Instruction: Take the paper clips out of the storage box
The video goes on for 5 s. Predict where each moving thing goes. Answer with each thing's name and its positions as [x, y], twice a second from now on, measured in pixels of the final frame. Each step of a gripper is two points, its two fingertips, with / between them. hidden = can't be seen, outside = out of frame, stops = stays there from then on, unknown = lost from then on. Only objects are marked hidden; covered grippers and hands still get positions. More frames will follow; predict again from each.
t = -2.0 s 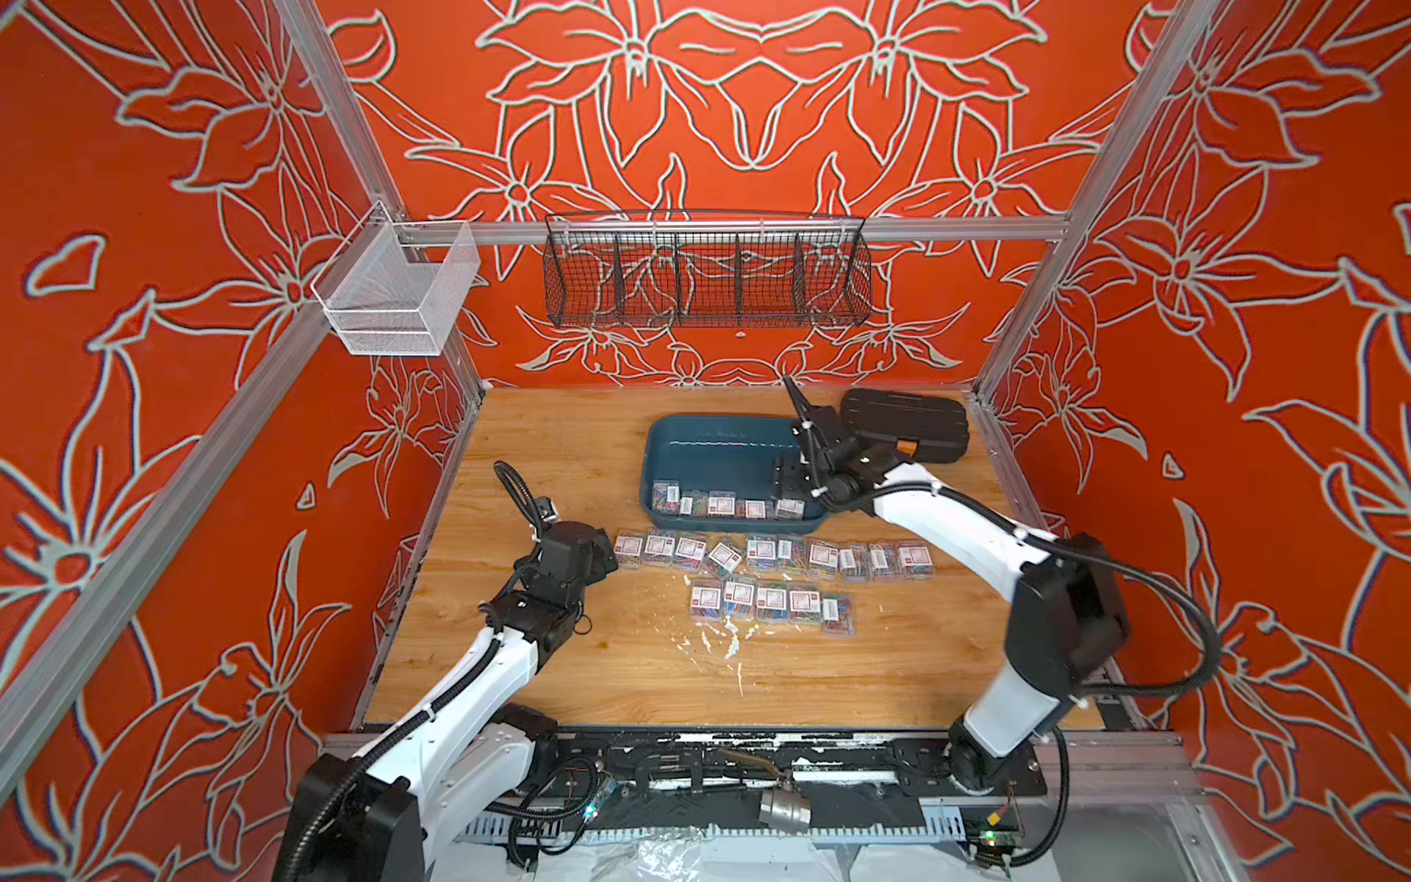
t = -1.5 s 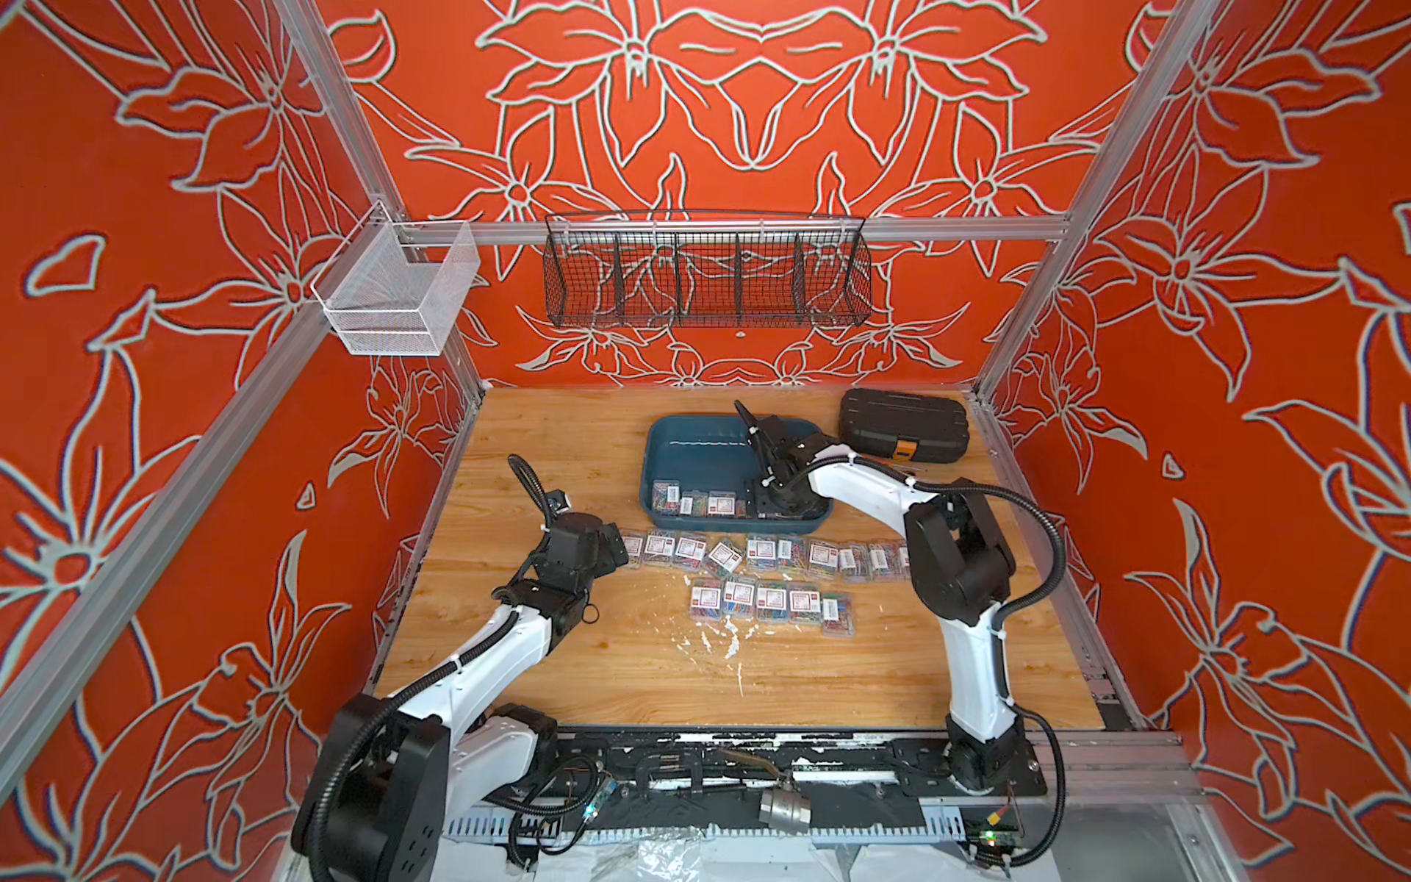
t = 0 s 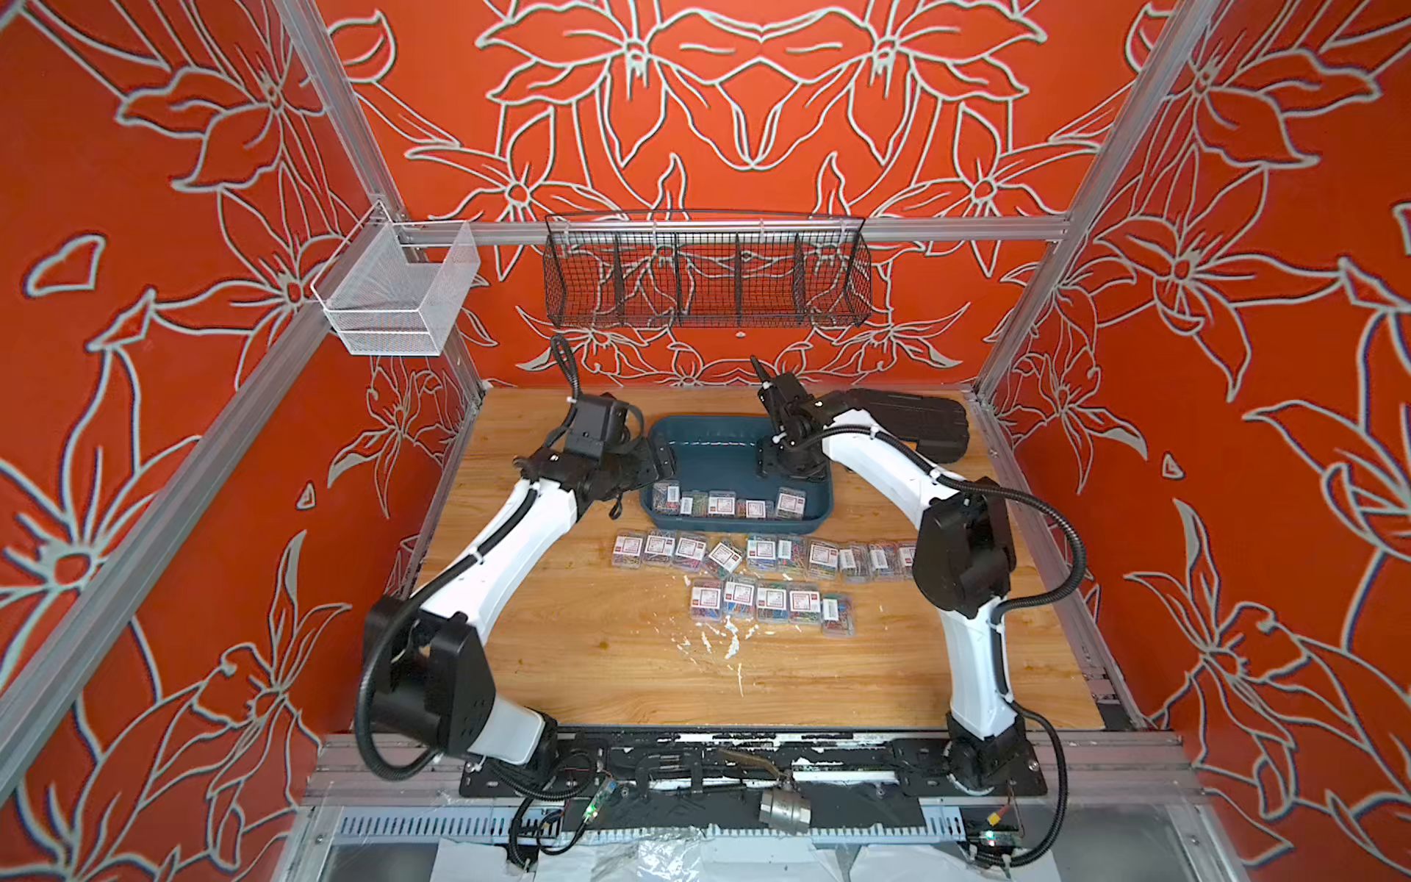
clear paper clip box: [789, 505] [789, 505] [791, 505] [821, 496] [896, 596] [892, 617] [873, 615] stops
left gripper: [655, 478]/[672, 463] [686, 482]/[713, 465] [692, 483]/[723, 465] [701, 474]/[732, 462] [705, 467]/[738, 456] [697, 478]/[728, 463] [681, 490]/[714, 470] [677, 494]/[712, 474] [679, 492]/[714, 472] [714, 492]/[754, 474] [689, 490]/[729, 477]
right gripper: [765, 472]/[802, 478] [772, 487]/[810, 491] [774, 503]/[809, 503] [803, 492]/[838, 492] [878, 590]/[915, 594] [874, 610]/[912, 614] [853, 609]/[893, 611] [851, 609]/[891, 611] [858, 598]/[897, 604] [886, 613]/[922, 624] [878, 611]/[913, 622]

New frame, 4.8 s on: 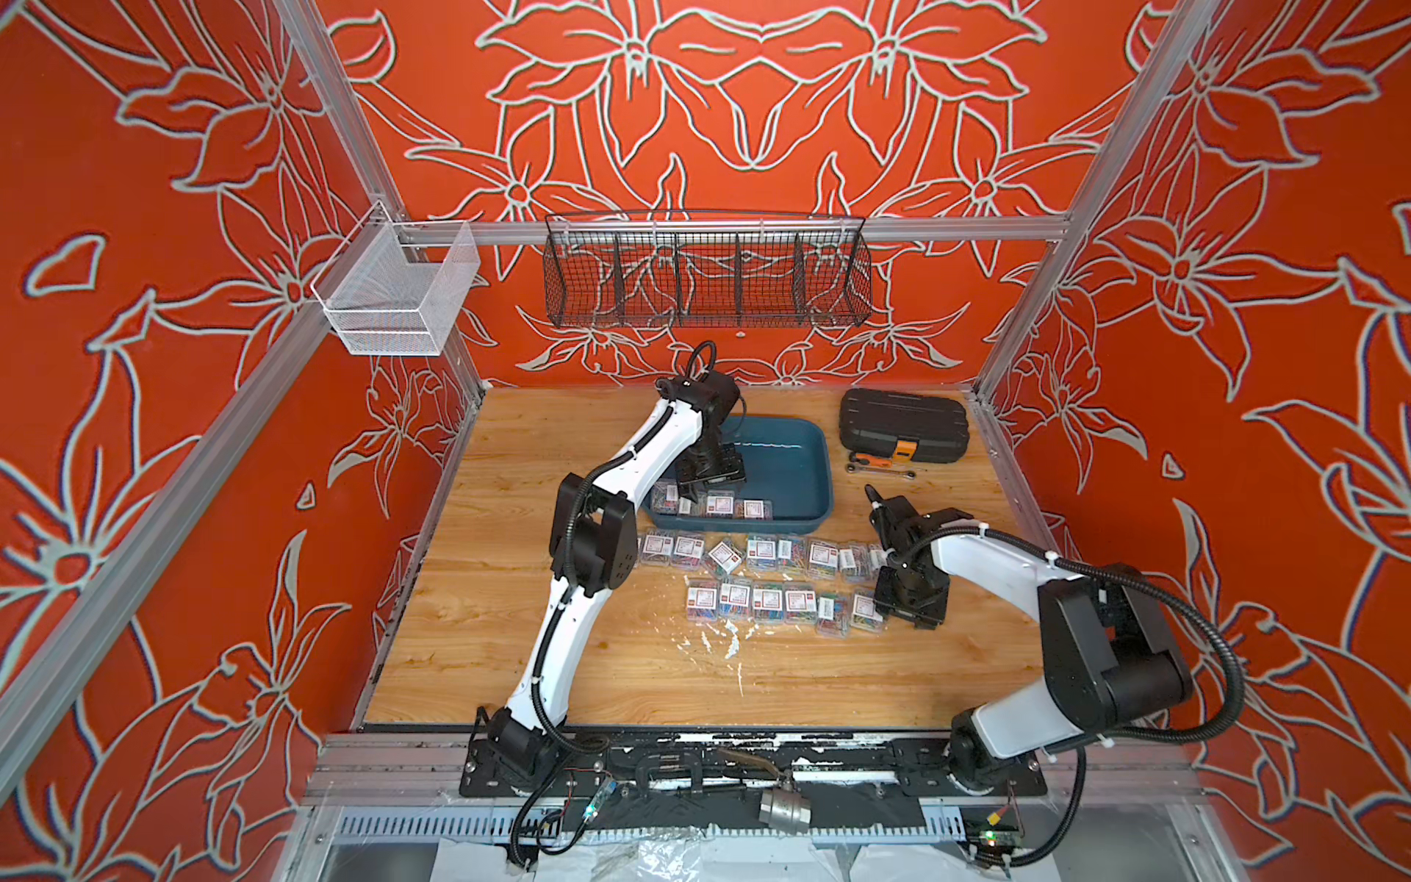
clear paper clip box: [666, 496] [666, 496] [666, 496] [666, 498] [670, 498] [664, 485] [649, 552] [644, 620] [659, 603] [669, 599] [672, 598]
left gripper: [703, 492]/[743, 476] [661, 485]/[701, 478] [659, 487]/[697, 481] [655, 491]/[691, 487] [657, 492]/[688, 489] [649, 480]/[682, 476] [633, 548]/[667, 542] [626, 615]/[661, 609] [641, 599]/[675, 594] [649, 595]/[685, 589] [650, 590]/[688, 580]
right gripper: [878, 611]/[913, 622] [878, 611]/[913, 622] [875, 600]/[913, 611] [875, 598]/[913, 609] [879, 598]/[917, 607] [885, 548]/[919, 561] [855, 509]/[886, 522] [820, 485]/[851, 498] [815, 488]/[846, 502] [809, 490]/[840, 503] [789, 488]/[821, 498]

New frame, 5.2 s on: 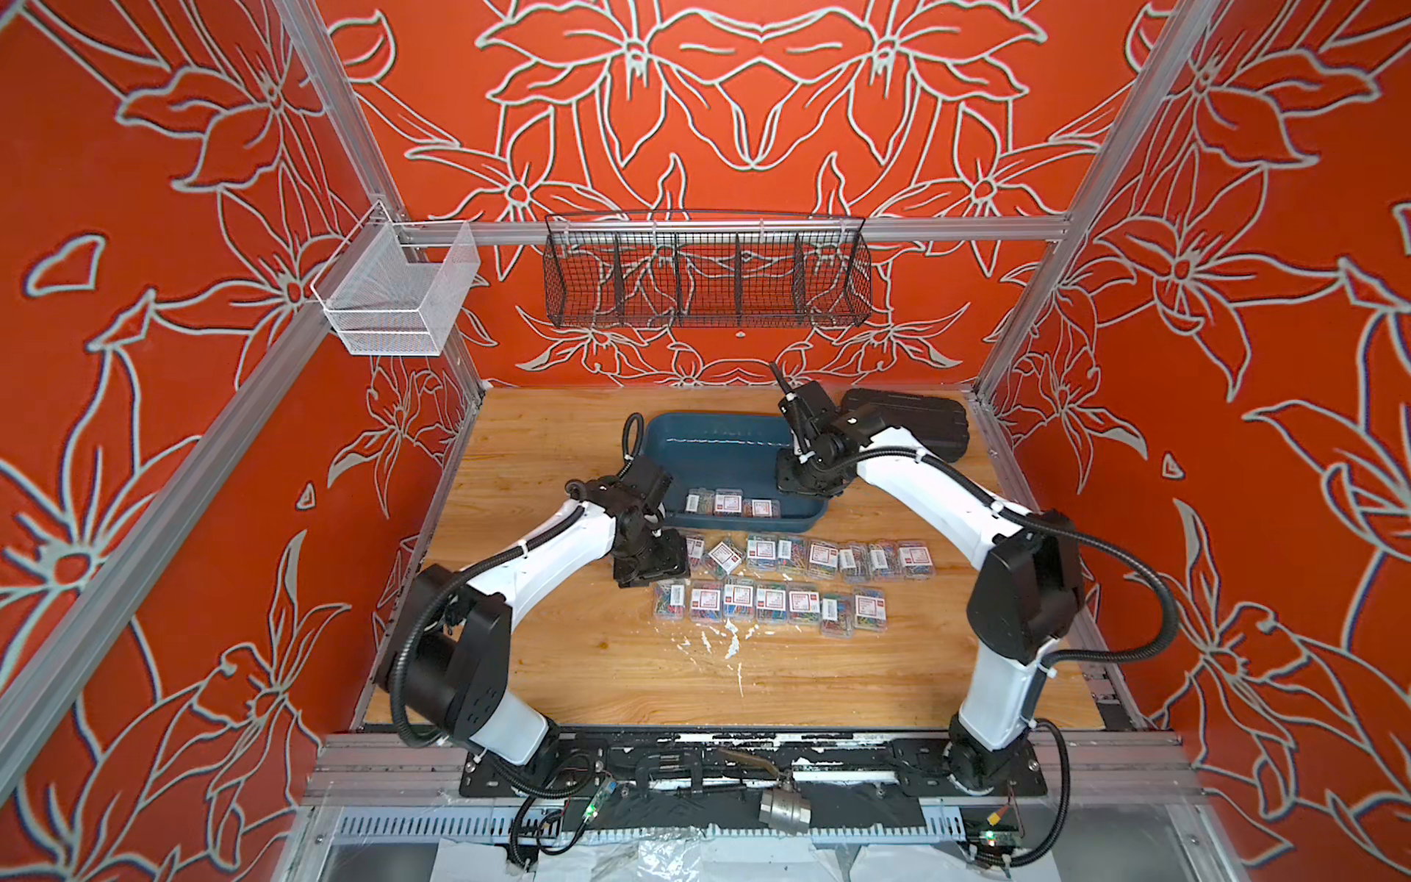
clear paper clip box: [728, 505] [728, 505] [725, 503] [720, 503] [721, 504] [724, 504] [725, 501] [701, 516] [626, 582] [632, 597] [634, 598]
left gripper: [650, 587]/[688, 576] [639, 564]/[675, 549] [620, 569]/[655, 551] [613, 574]/[648, 556] [614, 573]/[650, 554] [619, 569]/[654, 549] [624, 562]/[659, 542] [606, 536]/[637, 512] [578, 545]/[606, 518] [578, 563]/[606, 538] [585, 584]/[613, 560]
right gripper: [778, 487]/[811, 496] [745, 498]/[778, 501] [712, 498]/[745, 501] [705, 495]/[740, 497] [706, 498]/[740, 500] [709, 496]/[741, 498] [712, 485]/[743, 487] [690, 503]/[719, 507] [615, 569]/[642, 576] [617, 585]/[645, 590] [630, 571]/[657, 576]

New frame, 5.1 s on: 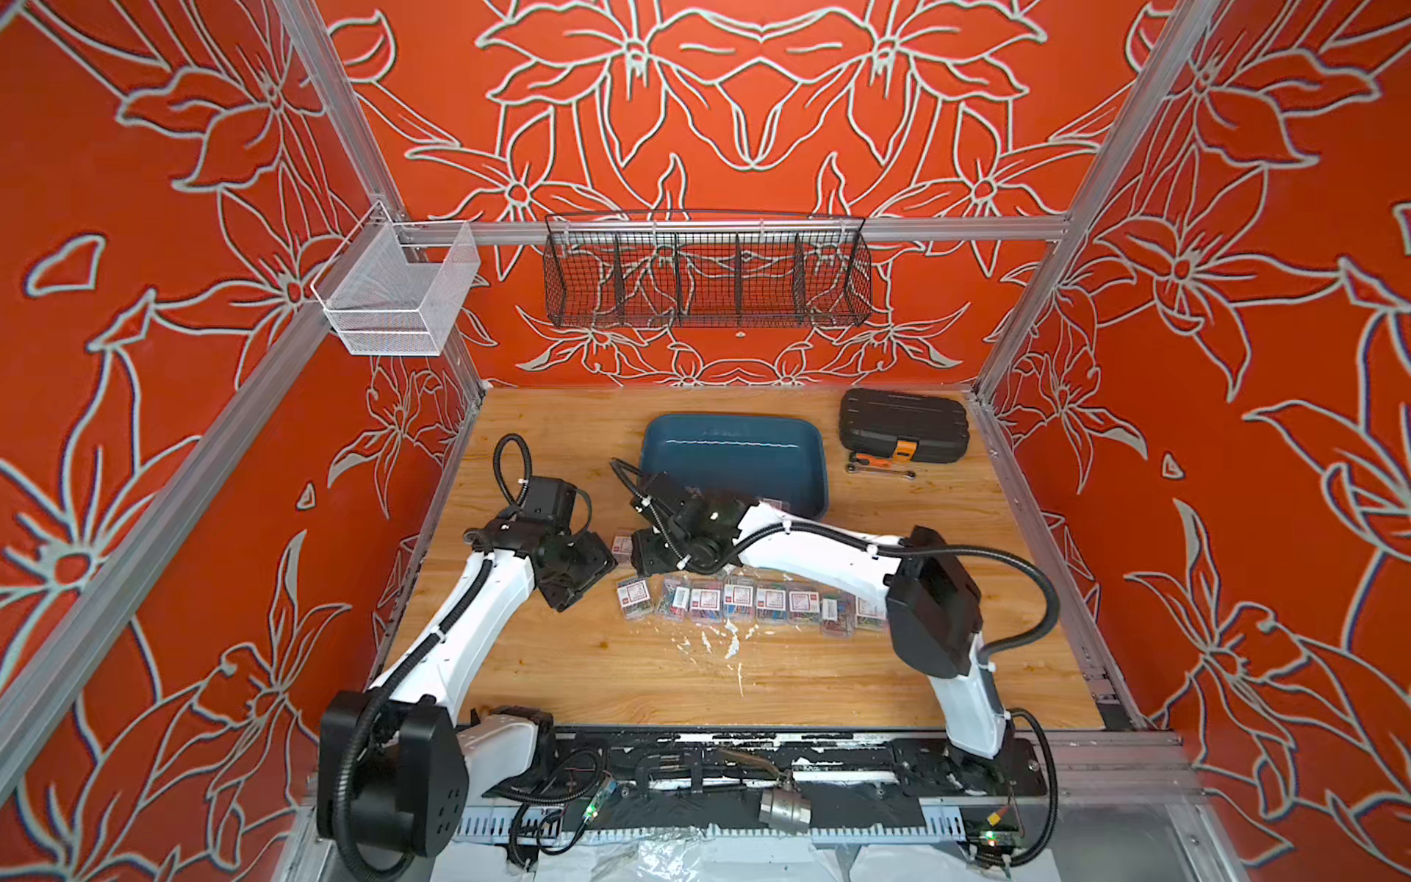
clear paper clip box: hidden hidden [686, 501] [686, 501] [686, 503] [694, 501] [738, 502] [847, 553] [911, 610] stops
left gripper: [586, 589]/[615, 564] [605, 598]/[633, 570] [615, 598]/[646, 569] [622, 602]/[653, 573] [626, 601]/[660, 574] [625, 590]/[661, 561] [623, 553]/[659, 527] [631, 527]/[668, 503] [638, 515]/[675, 493] [648, 508]/[686, 487] [665, 499]/[702, 479]
right gripper: [633, 567]/[659, 571] [665, 515]/[695, 518] [677, 492]/[708, 492] [672, 494]/[703, 496] [671, 498]/[704, 501] [678, 495]/[711, 497] [723, 494]/[756, 495] [831, 547]/[864, 553] [893, 602]/[930, 609] [895, 599]/[932, 607] [901, 591]/[935, 602]

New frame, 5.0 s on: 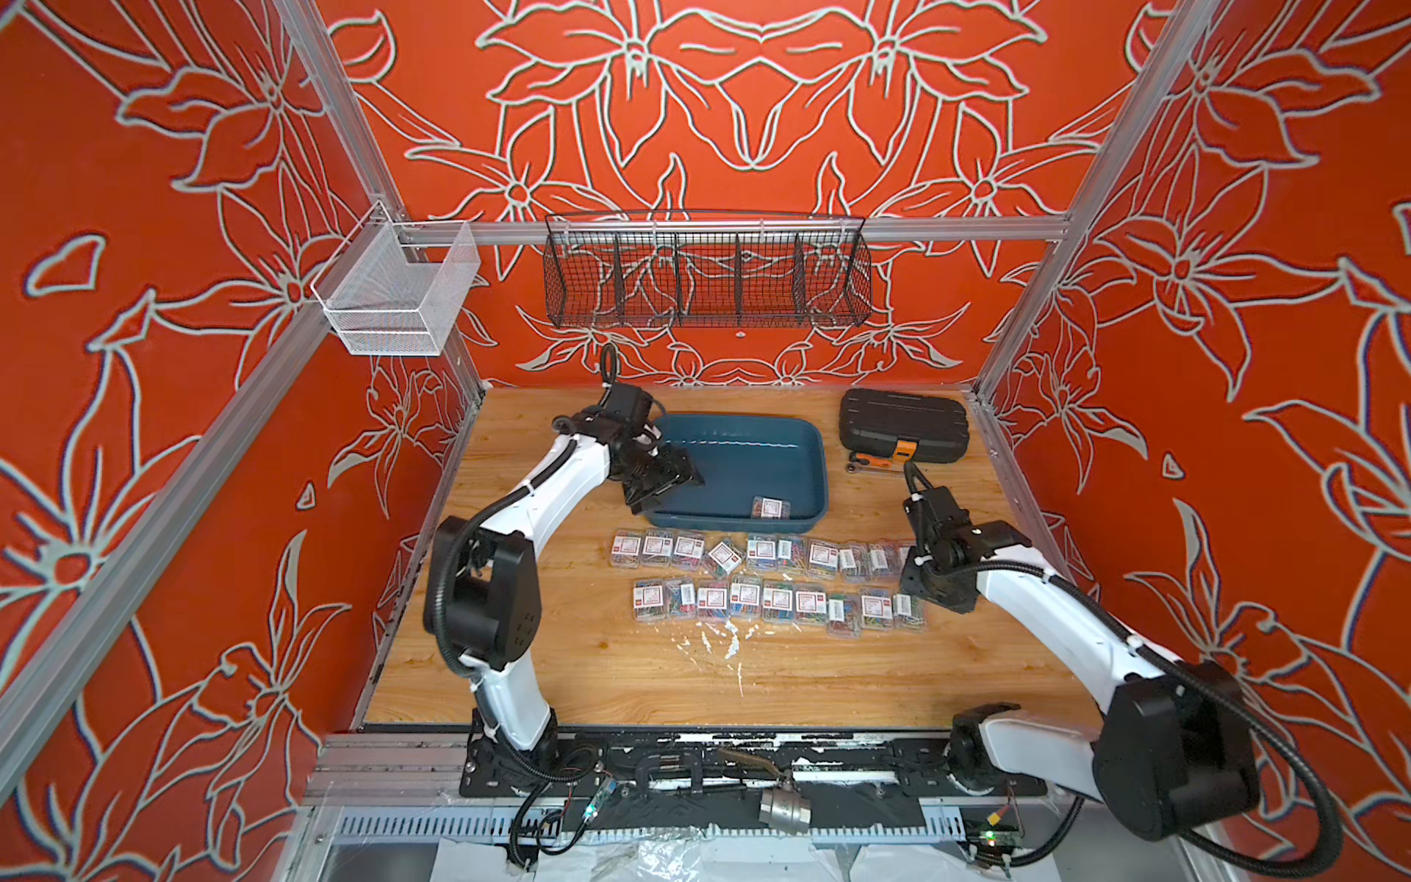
clear paper clip box: [769, 507] [769, 507] [769, 507] [769, 507] [769, 507] [763, 508] [735, 494] [684, 500] [642, 546] [615, 586] [607, 600]
left gripper: [666, 498]/[703, 478] [725, 503]/[763, 488] [746, 505]/[785, 495] [748, 506]/[788, 500] [749, 507]/[791, 504] [746, 506]/[783, 506] [720, 490]/[755, 483] [668, 500]/[700, 485] [627, 550]/[653, 529] [602, 596]/[623, 571] [594, 613]/[612, 587]
right gripper: [902, 591]/[935, 602] [913, 598]/[943, 612] [918, 597]/[947, 613] [918, 593]/[948, 609] [919, 589]/[950, 605] [919, 588]/[950, 604] [919, 583]/[950, 599] [917, 560]/[947, 575] [911, 531]/[939, 546] [900, 509]/[927, 523] [894, 509]/[922, 523]

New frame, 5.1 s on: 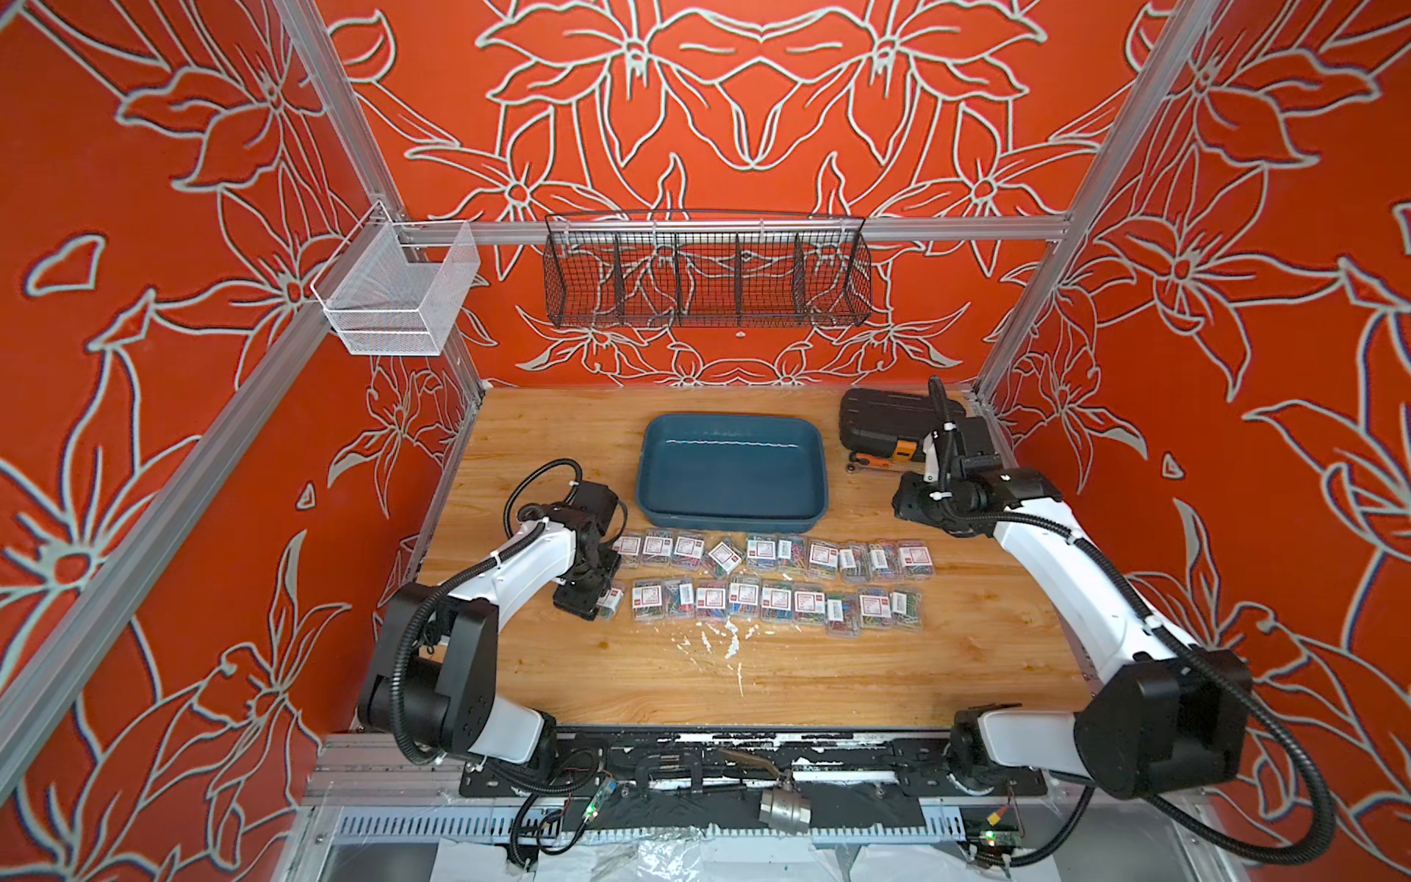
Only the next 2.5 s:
left gripper: [593, 615]/[611, 589] [600, 628]/[613, 593] [601, 629]/[614, 591] [595, 601]/[614, 564] [590, 578]/[611, 546] [589, 560]/[609, 538]
right gripper: [893, 509]/[922, 523] [889, 509]/[917, 523] [889, 509]/[917, 523] [900, 499]/[927, 512] [896, 513]/[923, 525] [880, 545]/[906, 553]

